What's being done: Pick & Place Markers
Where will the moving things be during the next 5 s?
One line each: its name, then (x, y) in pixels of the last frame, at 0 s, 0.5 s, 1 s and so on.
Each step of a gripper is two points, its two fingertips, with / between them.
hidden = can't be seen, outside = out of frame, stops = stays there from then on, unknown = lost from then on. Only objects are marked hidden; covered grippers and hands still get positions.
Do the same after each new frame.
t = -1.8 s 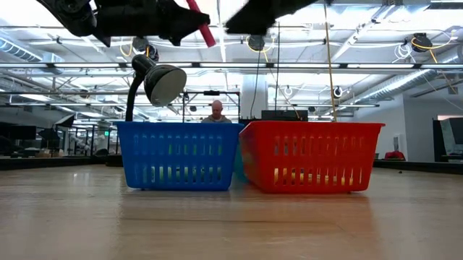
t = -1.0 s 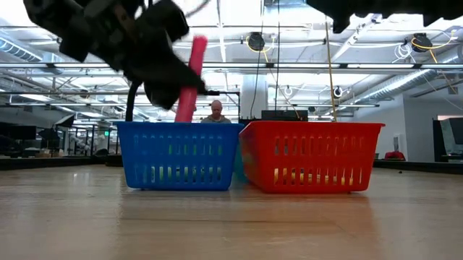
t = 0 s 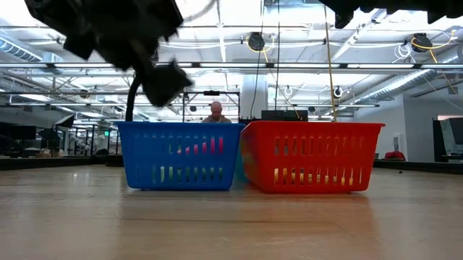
robot's left gripper: (191, 81)/(162, 35) outside (193, 3)/outside (193, 13)/outside (193, 15)/outside (193, 17)/outside (193, 16)/outside (192, 19)/(187, 3) (192, 22)/(186, 6) (197, 33)/(192, 18) (223, 24)/(223, 9)
robot's right gripper: outside (313, 12)/(309, 20) (302, 123)/(303, 121) (296, 159)/(296, 158) (304, 168)/(304, 166) (299, 164)/(300, 163) (293, 170)/(294, 167) (297, 178)/(298, 177) (305, 156)/(306, 155) (275, 90)/(275, 91) (268, 29)/(267, 32)

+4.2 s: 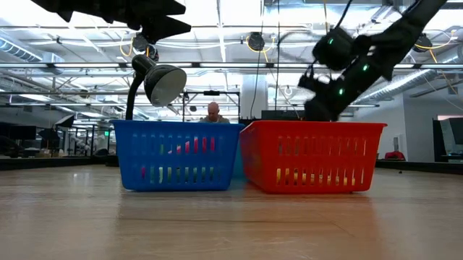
pink marker: (184, 150) (184, 150) (184, 150) (184, 150) (184, 150) (184, 150) (184, 150) (180, 148) (164, 163) (154, 174) (154, 174)
purple marker: hidden hidden (273, 18) (273, 25) (273, 25) (214, 49) (163, 81) (145, 148) (138, 174) stops
robot's left gripper: (191, 28)/(185, 11) (212, 23)/(210, 8) (230, 19)/(231, 2) (270, 12)/outside (272, 8)/(273, 3) outside (184, 63)/(183, 55) (177, 79)/(173, 59) (188, 46)/(179, 25) (190, 13)/(189, 7) (202, 24)/(198, 16)
robot's right gripper: (297, 136)/(298, 135) (268, 60)/(268, 62) (270, 17)/(268, 20) (268, 22)/(267, 24) (266, 23)/(265, 26) (267, 34)/(266, 40) (271, 31)/(271, 35) (272, 32)/(271, 36) (271, 34)/(271, 39) (283, 107)/(287, 106) (290, 157)/(292, 155)

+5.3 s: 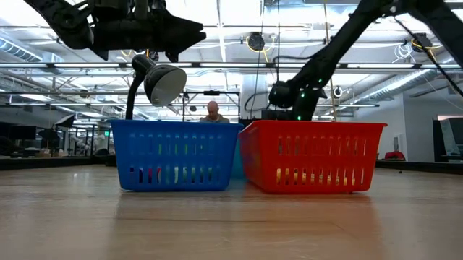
orange marker: hidden hidden hidden (270, 72) (264, 29) (264, 24) (264, 21) (265, 18) (251, 12) (197, 33) (167, 97)
robot's left gripper: (205, 34)/(202, 26) (205, 37)/(202, 29) (205, 41)/(202, 33) (206, 38)/(201, 30) (221, 33)/(220, 30) (256, 29)/(255, 24) (280, 31)/(281, 24) (281, 28)/(283, 21) (274, 20)/(275, 19) (195, 72)/(190, 67) (173, 90)/(166, 77)
robot's right gripper: (285, 164)/(287, 162) (306, 180)/(306, 179) (288, 140)/(289, 140) (261, 67)/(261, 69) (262, 20)/(261, 22) (259, 22)/(258, 24) (259, 18)/(258, 20) (259, 17)/(258, 20) (262, 17)/(260, 25) (282, 16)/(280, 26) (283, 10)/(281, 20)

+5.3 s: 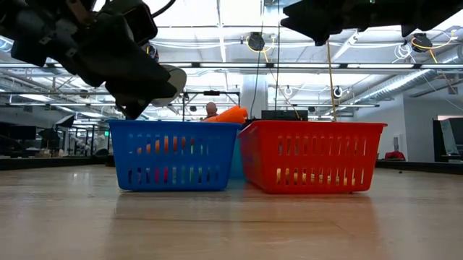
pink marker: (162, 175) (162, 175) (162, 175) (164, 175) (173, 174) (182, 173) stops
purple marker: (142, 176) (142, 176) (142, 176) (144, 175) (155, 174) (165, 174) stops
orange marker: (192, 133) (192, 133) (192, 133) (191, 134) (185, 140) (178, 147) (175, 150) (175, 150) (174, 150) stops
blue basket: (173, 155) (173, 155) (173, 155) (174, 155) (182, 155) (186, 155) (187, 155) (187, 155) (186, 155) (183, 155) (181, 155)
robot's left gripper: (175, 90)/(168, 77) (171, 50)/(160, 36) (208, 58)/(207, 57) (227, 92)/(227, 92) (236, 115)/(235, 115) (237, 121)/(237, 121) (176, 104)/(176, 104) (154, 146)/(154, 146) (174, 150)/(174, 150) (174, 155)/(174, 155) (164, 164)/(164, 164)

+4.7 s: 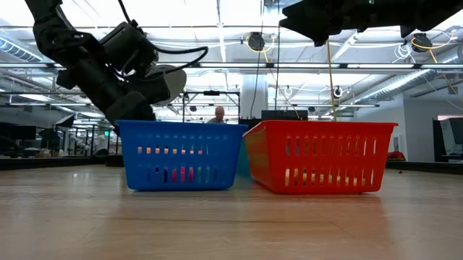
pink marker: (183, 174) (183, 174) (183, 174) (183, 174) (183, 174) (180, 174) (167, 176) (159, 177) stops
purple marker: (166, 175) (166, 175) (166, 175) (166, 175) (166, 175) (162, 175) (146, 176) (137, 177) stops
orange marker: (171, 151) (171, 151) (171, 151) (171, 151) (171, 151) (169, 151) (162, 150) (157, 150) stops
blue basket: (181, 155) (181, 155) (181, 155) (181, 155) (181, 155) (178, 155) (165, 154) (157, 154) stops
red basket: (320, 157) (320, 157) (320, 157) (325, 157) (337, 156) (347, 156) stops
robot's left gripper: (171, 157)/(171, 157) (168, 152)/(168, 152) (195, 117)/(195, 117) (243, 130)/(243, 130) (249, 147)/(249, 147) (220, 145)/(220, 145) (213, 157)/(213, 157) (211, 157)/(211, 158) (218, 156)/(216, 157) (214, 171)/(213, 171) (210, 169)/(210, 169)
robot's right gripper: (282, 13)/(280, 22) (280, 20)/(278, 29) (274, 28)/(274, 37) (274, 38)/(274, 45) stops

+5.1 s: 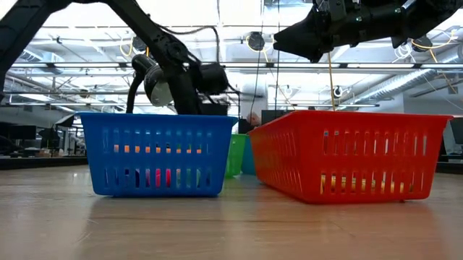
pink marker: (159, 177) (159, 177) (159, 177) (159, 177) (159, 177) (159, 177) (159, 177) (159, 177) (149, 180) (140, 182) (140, 182)
purple marker: (137, 177) (137, 177) (137, 177) (137, 177) (137, 177) (137, 177) (137, 177) (137, 177) (124, 180) (114, 182) (114, 182)
blue marker: hidden (229, 84) (218, 46) (221, 44) (223, 42) (225, 34) (229, 32) (231, 36) (202, 47) (179, 62) (186, 125)
blue basket: (157, 154) (157, 154) (157, 154) (157, 154) (157, 154) (157, 154) (157, 154) (157, 154) (149, 154) (143, 155) (143, 155)
robot's left gripper: (207, 161)/(207, 161) (228, 88)/(227, 87) (221, 49)/(219, 47) (226, 40)/(223, 38) (225, 48)/(223, 45) (228, 46)/(220, 39) (230, 40)/(219, 27) (207, 25)/(204, 17) (197, 49)/(199, 43) stops
robot's right gripper: (274, 38)/(274, 46) (275, 42)/(275, 50) (266, 50)/(268, 55) (228, 19)/(229, 33) (212, 29)/(213, 37) (216, 26)/(216, 28) (220, 25)/(221, 27) (220, 23)/(219, 27) (157, 21)/(154, 29) (162, 38)/(156, 51) (166, 35)/(153, 63)

